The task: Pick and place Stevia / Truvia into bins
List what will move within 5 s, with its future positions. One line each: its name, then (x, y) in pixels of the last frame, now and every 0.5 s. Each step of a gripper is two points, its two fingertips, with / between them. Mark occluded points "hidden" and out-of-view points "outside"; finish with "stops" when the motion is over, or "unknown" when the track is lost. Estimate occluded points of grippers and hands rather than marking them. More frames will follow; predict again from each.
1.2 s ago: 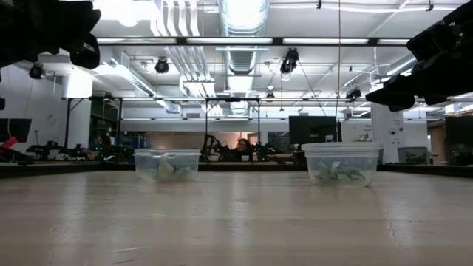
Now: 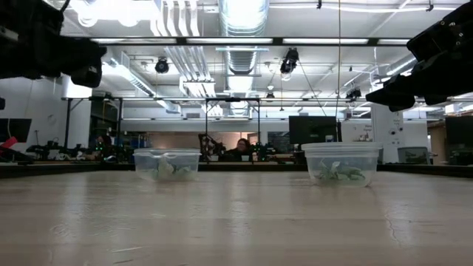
robot's left gripper: (107, 52)/(102, 49) (112, 84)/(108, 83) (112, 69)/(107, 67) stops

